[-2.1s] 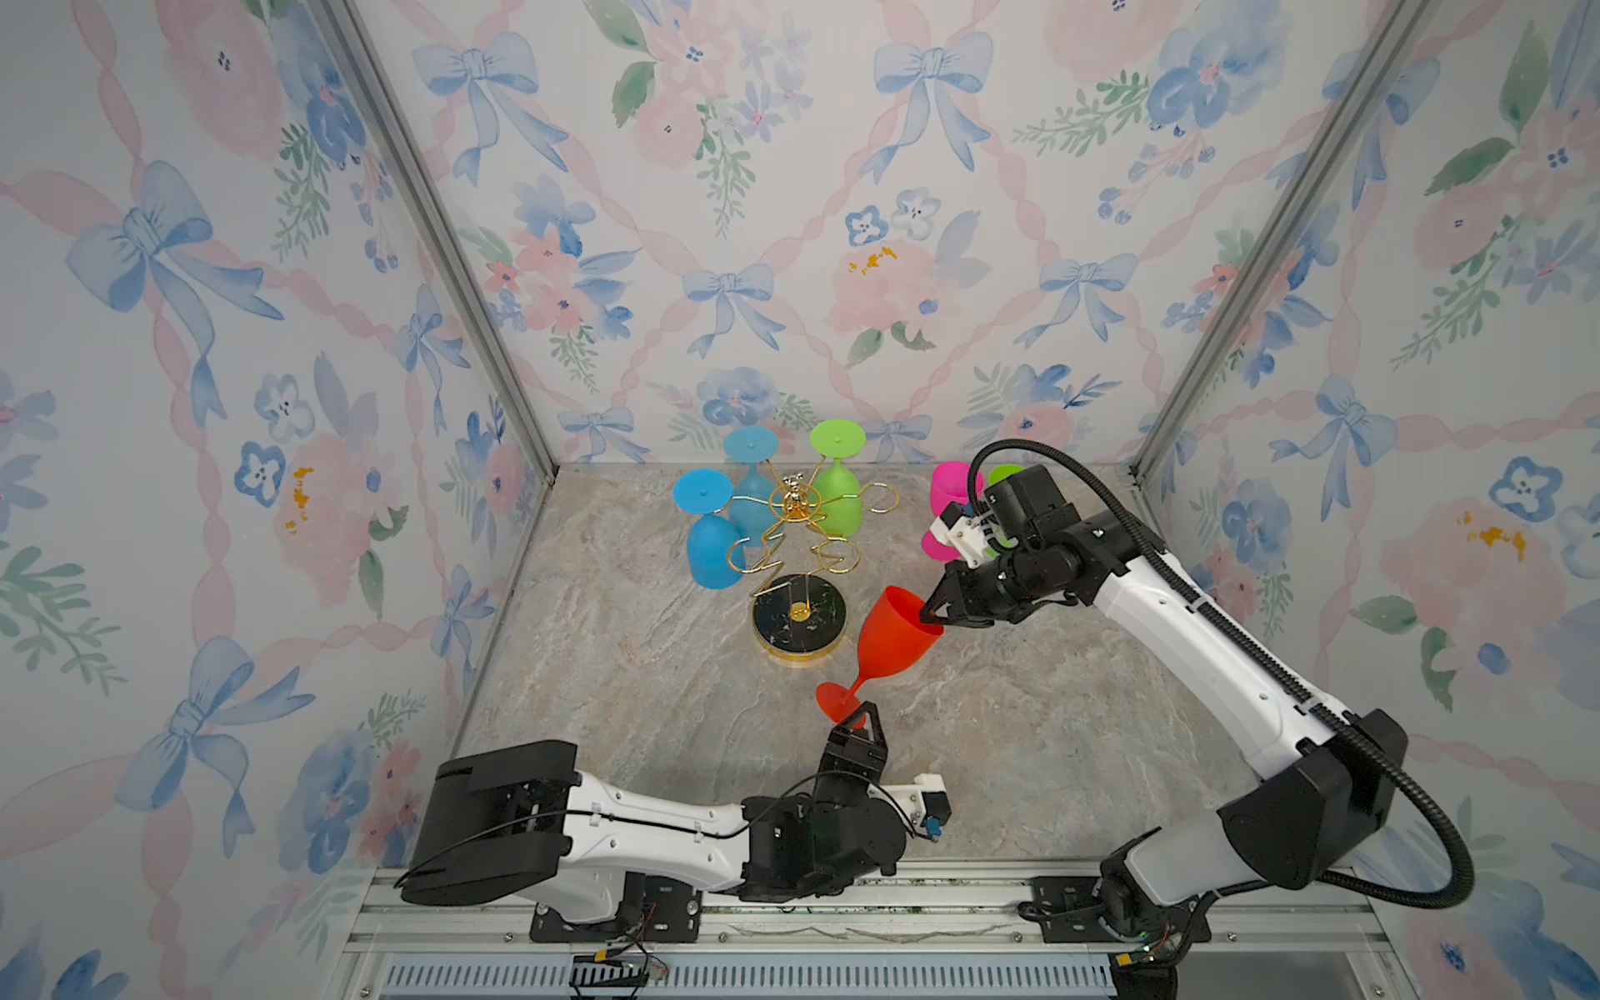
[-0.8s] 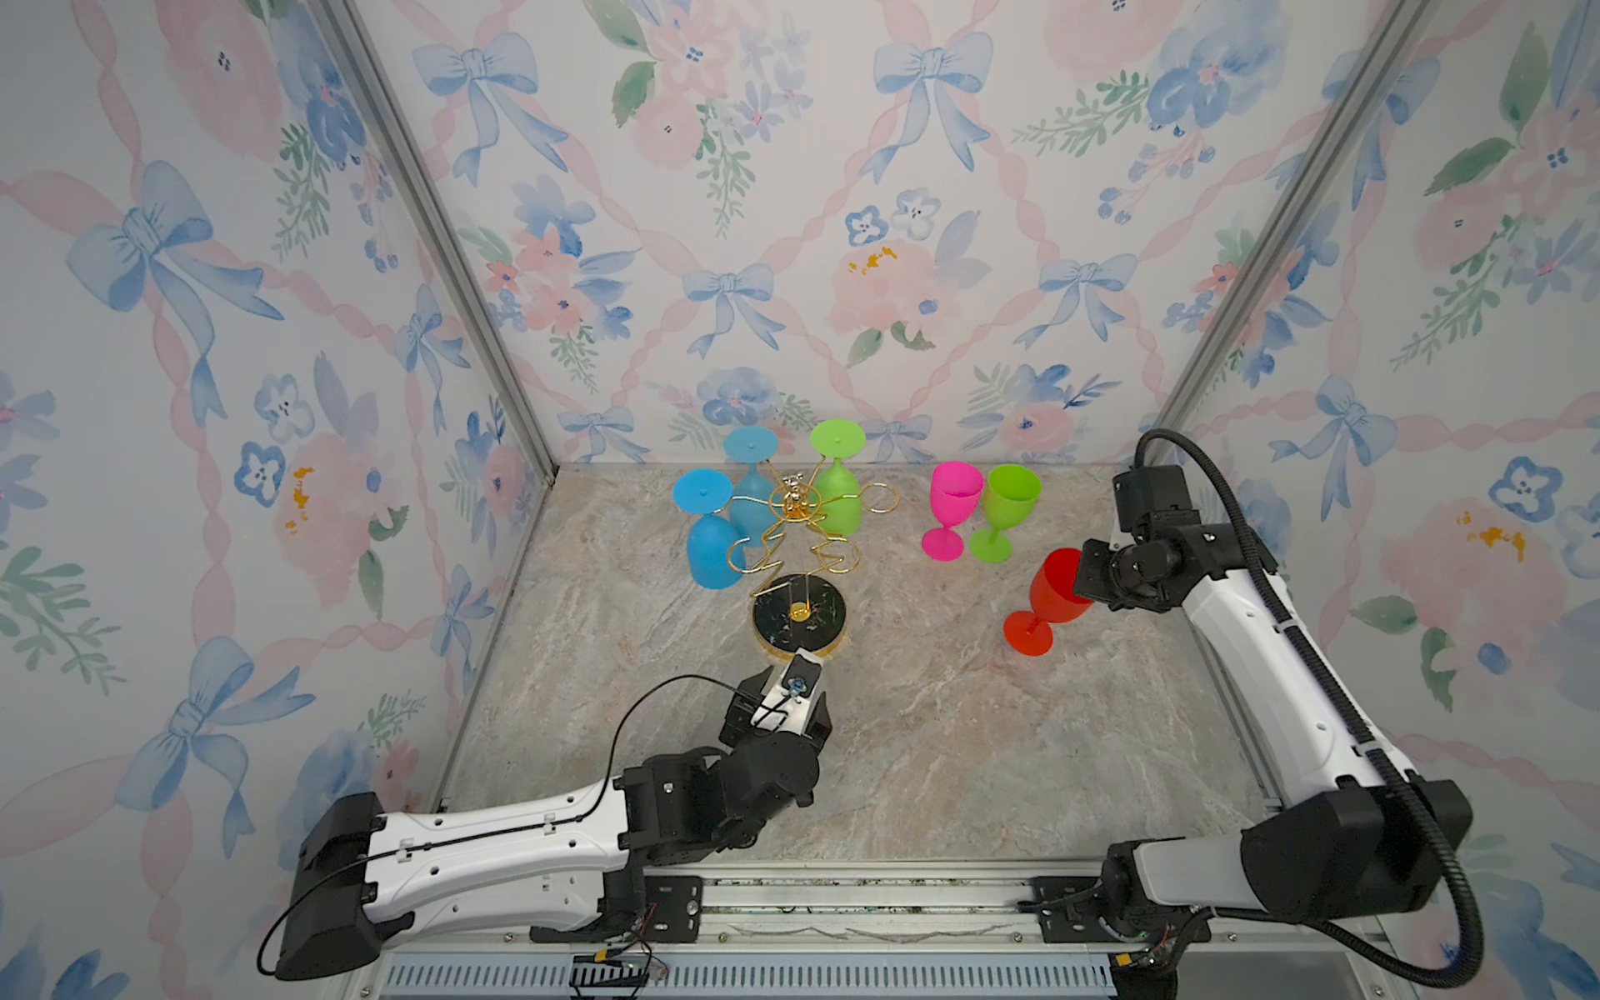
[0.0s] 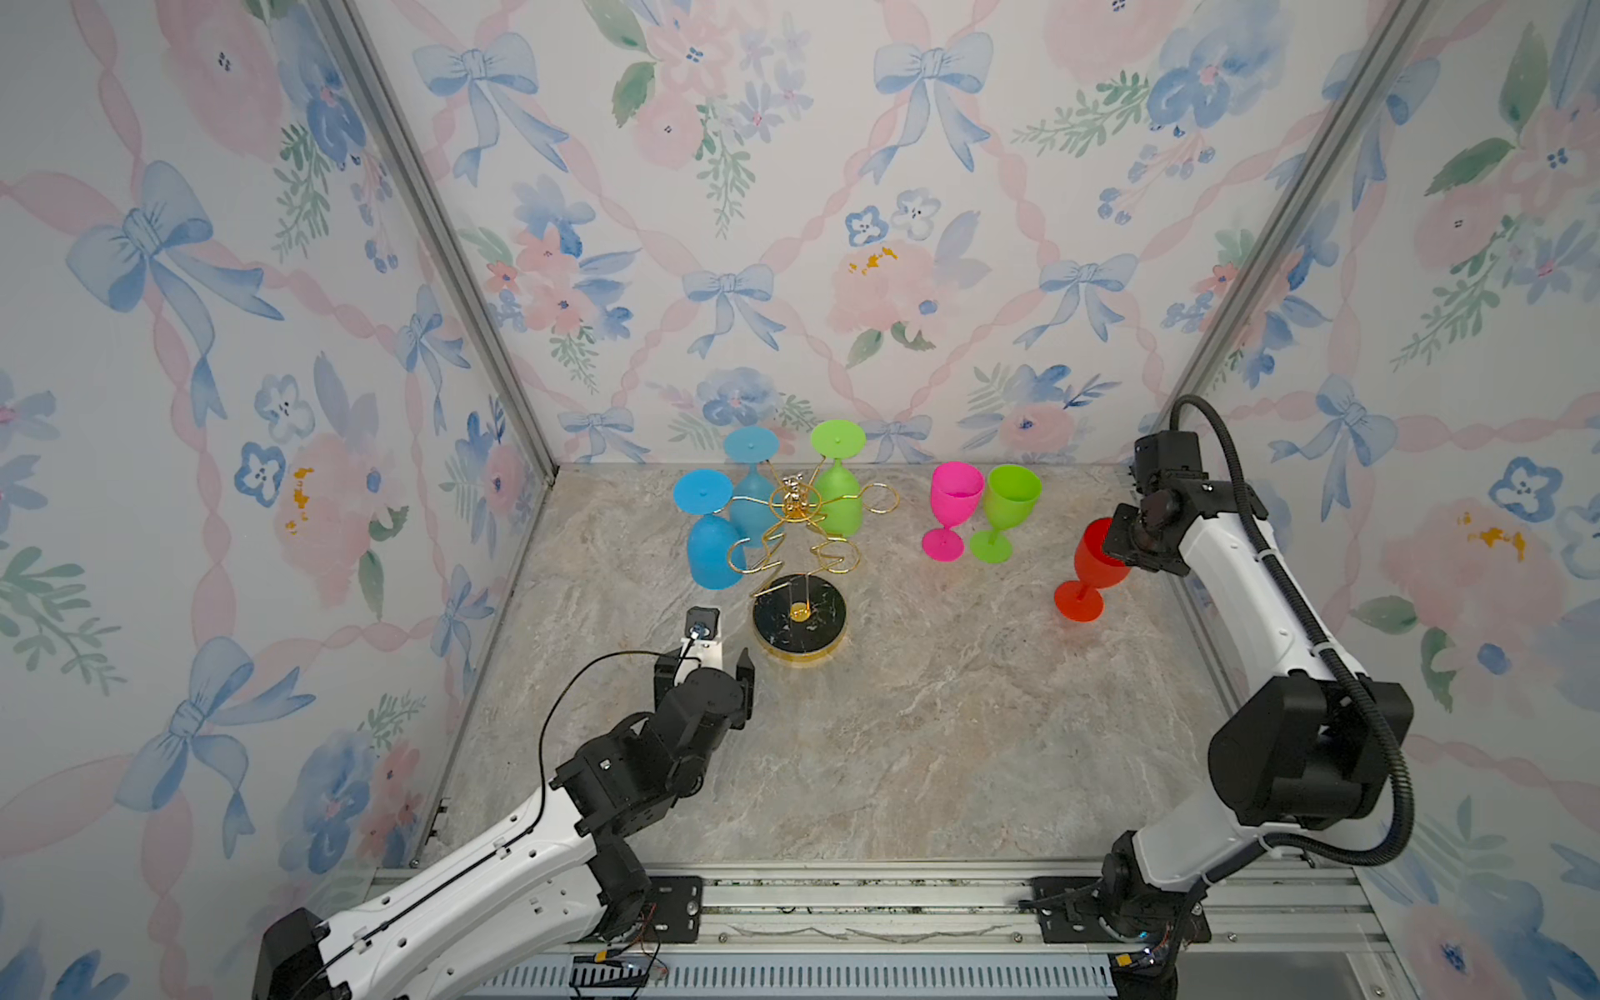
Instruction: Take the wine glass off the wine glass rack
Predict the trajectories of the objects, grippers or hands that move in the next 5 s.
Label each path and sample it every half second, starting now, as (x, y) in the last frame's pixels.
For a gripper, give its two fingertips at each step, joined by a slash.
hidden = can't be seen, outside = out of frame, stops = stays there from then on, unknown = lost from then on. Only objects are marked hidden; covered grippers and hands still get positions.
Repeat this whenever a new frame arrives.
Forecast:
red wine glass: (1095, 565) (1074, 532) (1066, 514) stops
robot's left gripper: (693, 646)/(745, 652) (657, 638)/(709, 636) (616, 636)/(668, 626) (606, 636)/(658, 623) (603, 635)/(656, 623) (603, 636)/(656, 623) (603, 636)/(656, 623) (601, 636)/(654, 622) (596, 637)/(649, 623) (580, 628)/(629, 605) (601, 556)/(638, 531)
robot's right gripper: (1139, 553)/(1141, 553) (1116, 522)/(1117, 522) (1108, 501)/(1109, 501) (1100, 492)/(1101, 493) (1098, 493)/(1100, 494) (1094, 496)/(1097, 497) (1086, 493)/(1100, 498) (1084, 482)/(1110, 493) (1083, 464)/(1129, 486) (1018, 512)/(1061, 523) (972, 587)/(1015, 584)

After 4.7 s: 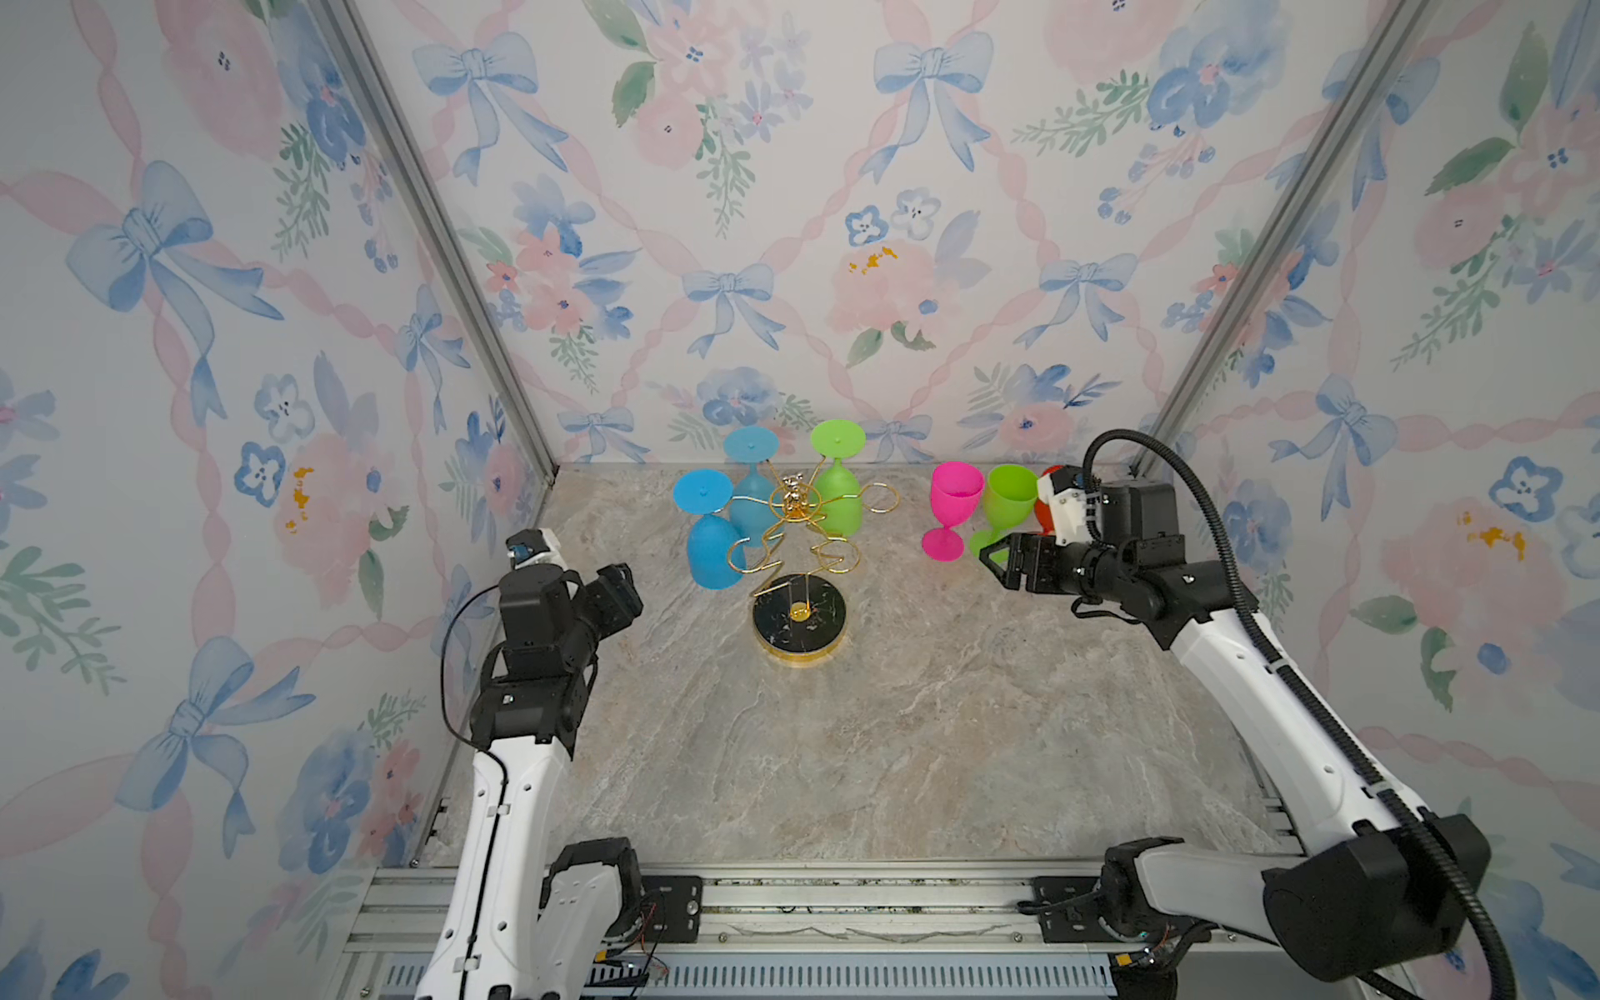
robot's left gripper: (580, 594)/(626, 570) (622, 542)/(653, 517) (648, 517)/(668, 493) (667, 510)/(681, 490) (680, 504)/(690, 489) (682, 497)/(686, 490) (684, 492)/(686, 489) (687, 491)/(688, 489) (691, 486)/(692, 485) (699, 486)/(700, 485) (712, 482)/(713, 480)
robot's right gripper: (982, 553)/(1025, 557) (966, 592)/(1007, 587) (955, 597)/(996, 591) stops

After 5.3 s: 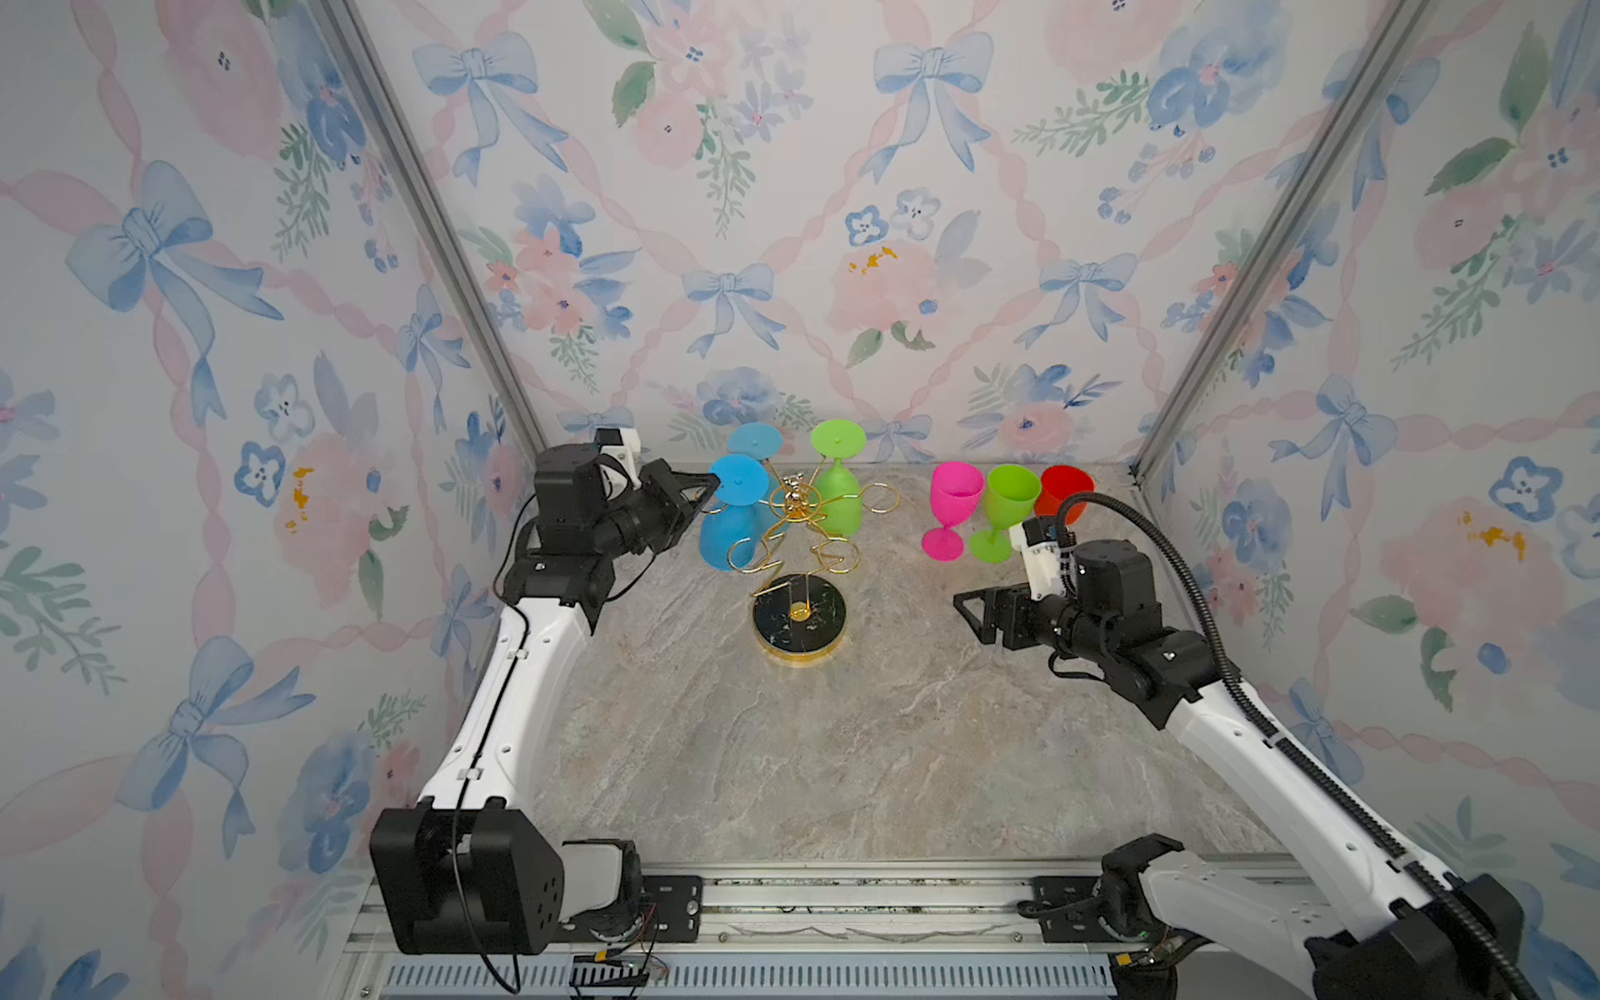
bright blue wine glass: (732, 515) (706, 507) (679, 498) (653, 525) (660, 569) (695, 615) (759, 656) (843, 693) (913, 692) (949, 666) (940, 656)
robot's left gripper: (716, 482)/(716, 481) (712, 467)/(712, 466) (664, 464)/(665, 462) (627, 494)/(628, 492) (645, 547)/(647, 545) (678, 606)/(680, 605) (754, 638)/(755, 637) (833, 687)/(834, 688) (942, 722)/(944, 724) (998, 734)/(1000, 737) (965, 725)/(966, 727)
robot's right gripper: (955, 600)/(998, 595) (956, 600)/(998, 594) (958, 599)/(1000, 592) (956, 601)/(999, 594) (946, 606)/(988, 599) (946, 605)/(989, 598) (941, 601)/(984, 594) (947, 596)/(994, 592) (991, 593)/(1042, 598) (1008, 597)/(1057, 608) (1001, 585)/(1048, 597)

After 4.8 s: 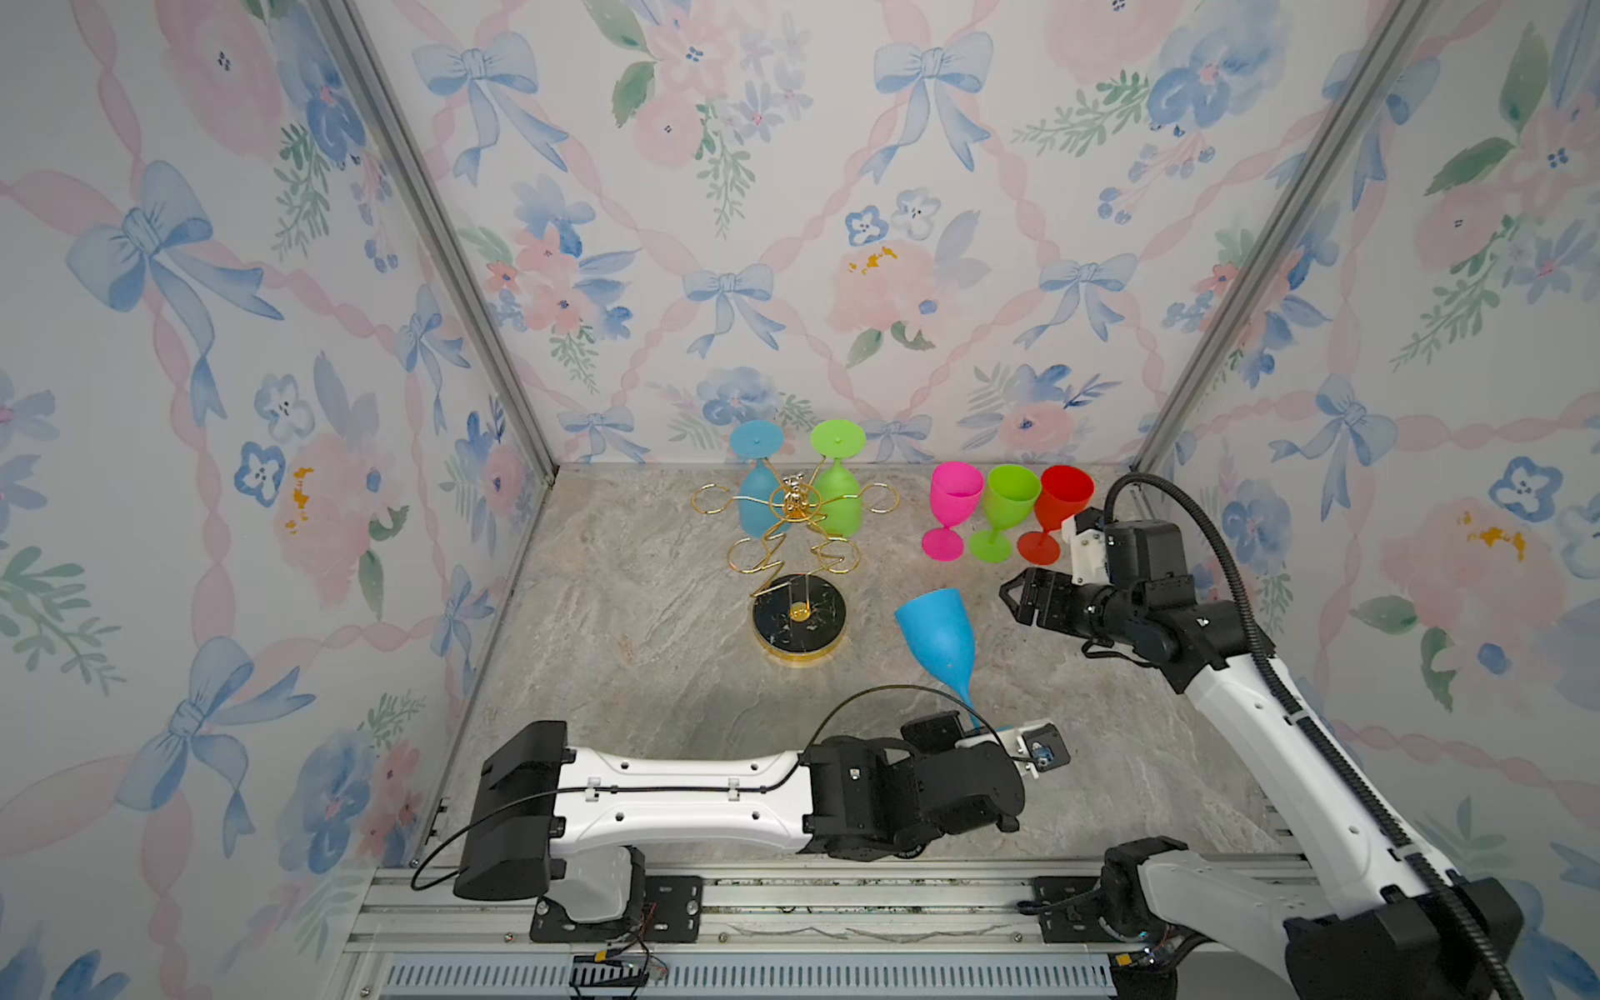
bright blue wine glass: (948, 657) (925, 652) (903, 646) (891, 645) (894, 651) (897, 652) (892, 653) (885, 655) (885, 655) (880, 647) (932, 620)
robot's left gripper: (983, 731)/(985, 734) (925, 724)/(925, 727) (893, 719)/(893, 721) (886, 723)/(886, 724) (883, 723)/(882, 724) (881, 723)/(880, 724) (872, 724)/(871, 725) (865, 725)/(864, 726) (864, 724)/(862, 725) (868, 717)/(856, 729) (865, 696)/(864, 725)
robot's right gripper: (1002, 591)/(1050, 603) (988, 578)/(1034, 588) (962, 570)/(1007, 576) (944, 572)/(980, 578) (931, 587)/(954, 591) (925, 601)/(942, 603) (922, 612)/(934, 613) (916, 619)/(926, 620) (917, 622)/(922, 623) (922, 621)/(925, 621) (977, 602)/(978, 602)

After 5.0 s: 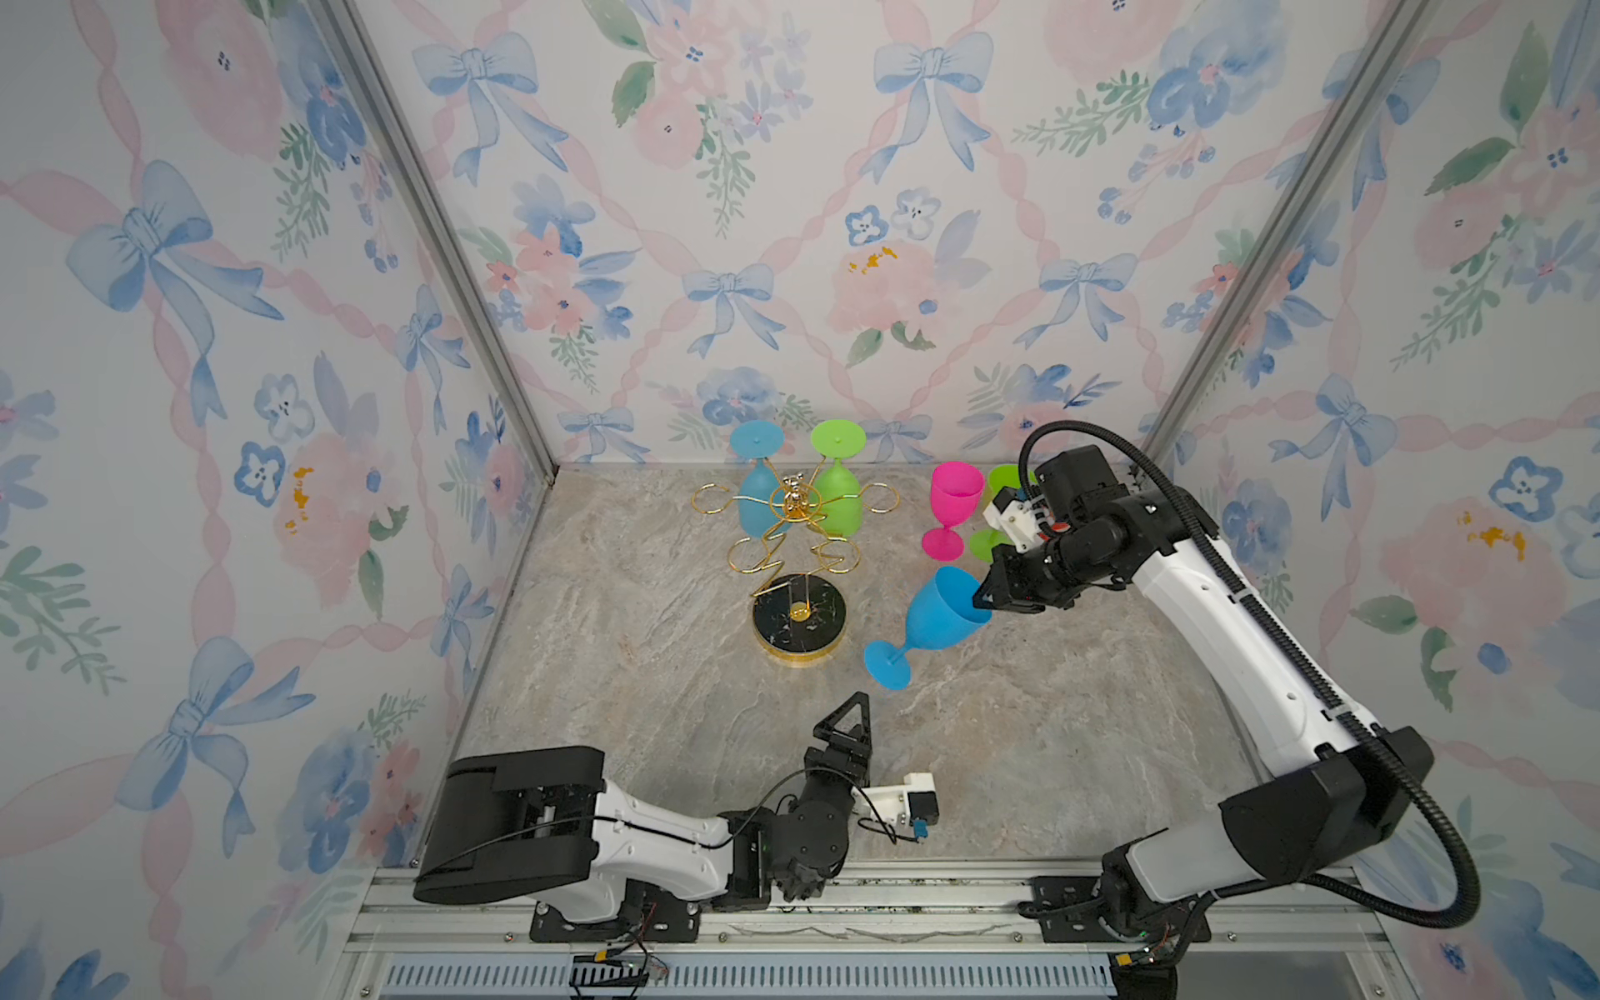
bright blue wine glass: (932, 620) (1000, 610) (1072, 597) (1132, 600) (1130, 572) (1127, 545) (1123, 522) (1115, 521) stops
robot's left gripper: (865, 696)/(864, 725) (815, 658)/(856, 703) (747, 638)/(810, 677) (681, 628)/(754, 645) (622, 624)/(696, 622) (598, 616)/(672, 605) stops
robot's right gripper: (977, 602)/(978, 602) (1047, 597)/(1048, 597) (1123, 589)/(1124, 589) (1177, 595)/(1179, 595) (1178, 563)/(1179, 564) (1178, 532)/(1179, 532) (1169, 515)/(1170, 516) (1149, 514)/(1151, 514) (1146, 514)/(1150, 515) (1142, 503)/(1154, 509) (1144, 485)/(1163, 496)

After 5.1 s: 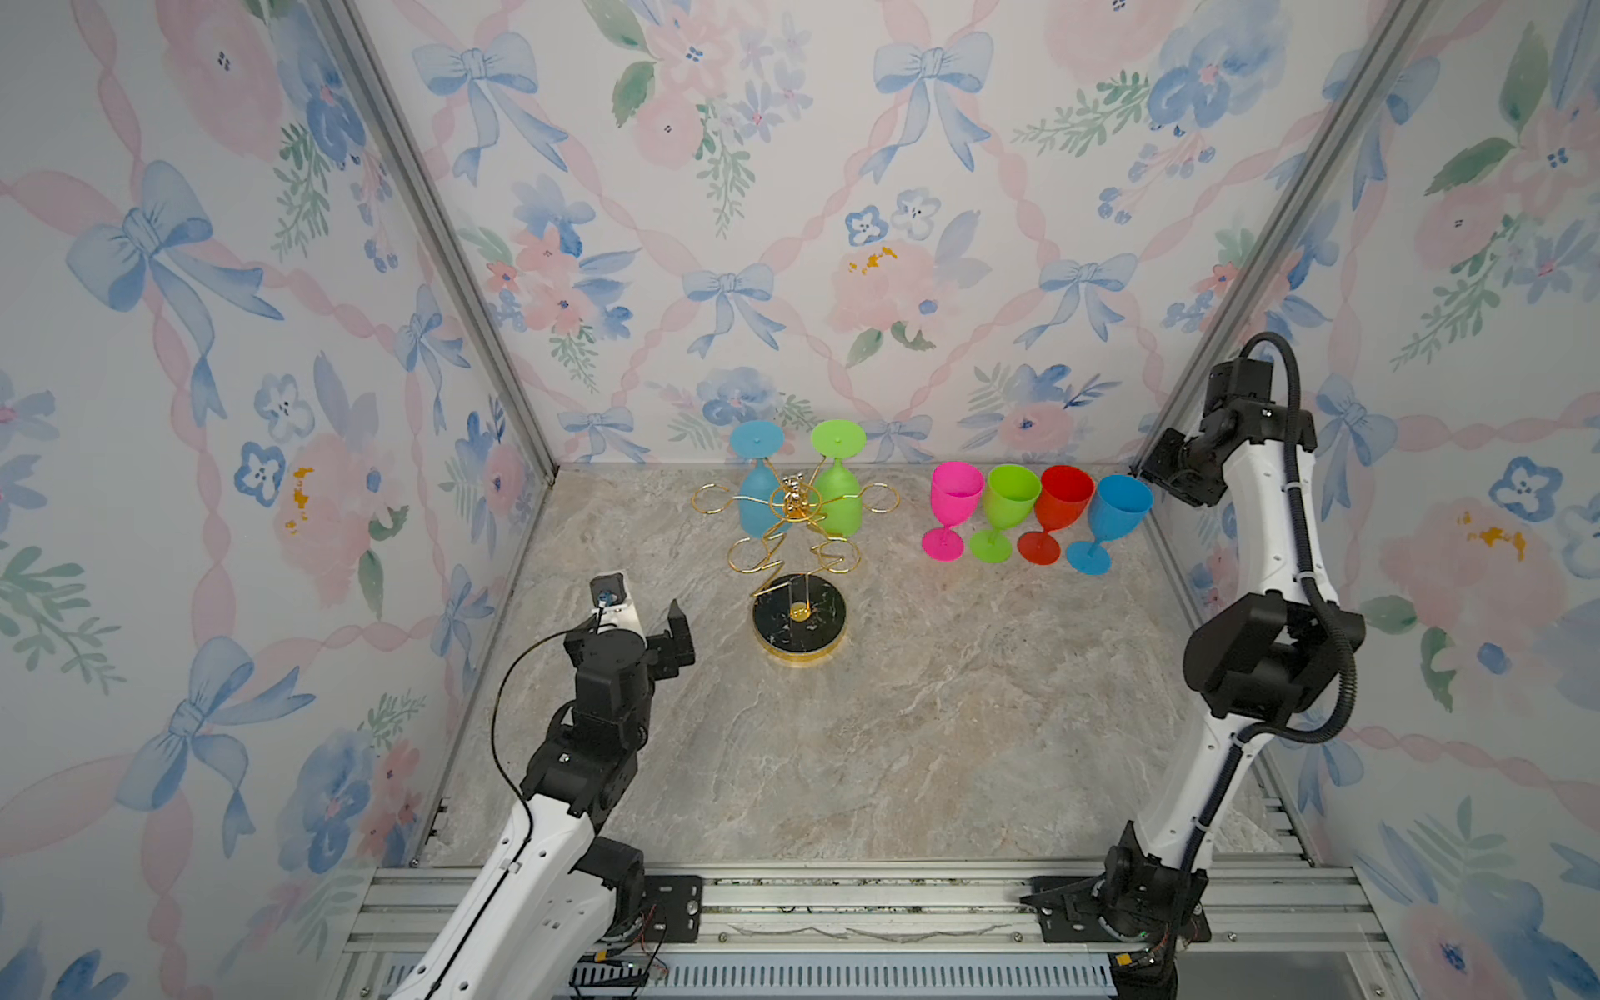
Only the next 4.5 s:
robot's left gripper: (601, 616)/(673, 605) (598, 616)/(670, 603) (582, 608)/(648, 589) (583, 581)/(642, 559) (613, 505)/(654, 480) (670, 442)/(695, 423) (706, 444)/(724, 430) (716, 436)/(730, 425) (726, 440)/(736, 431) (729, 447)/(739, 438)
robot's right gripper: (1145, 475)/(1170, 489) (1086, 477)/(1124, 494) (1031, 522)/(1070, 530) (1008, 567)/(1048, 568) (1015, 586)/(1058, 586) (996, 574)/(1038, 576) stops

